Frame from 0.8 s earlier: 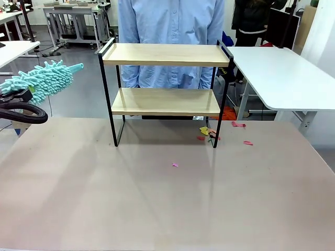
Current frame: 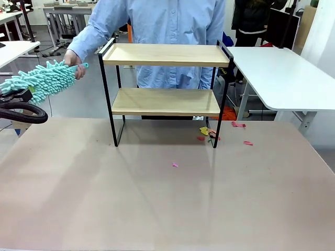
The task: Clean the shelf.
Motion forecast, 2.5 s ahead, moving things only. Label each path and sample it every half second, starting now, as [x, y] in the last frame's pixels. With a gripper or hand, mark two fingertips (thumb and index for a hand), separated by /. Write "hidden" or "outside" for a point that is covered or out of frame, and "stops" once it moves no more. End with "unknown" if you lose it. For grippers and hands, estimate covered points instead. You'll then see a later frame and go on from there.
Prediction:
turquoise microfiber duster: [42, 82] [41, 82] [44, 85] [47, 88] [51, 88] [53, 89]
human hand: [66, 66]/[71, 75] [65, 65]/[70, 74] [68, 66]/[73, 75] [71, 67]/[76, 76] [76, 68]/[80, 77] [79, 71]/[84, 79]
robot's left gripper: [33, 87]/[29, 87] [37, 88]/[18, 87] [15, 65]/outside outside outside outside

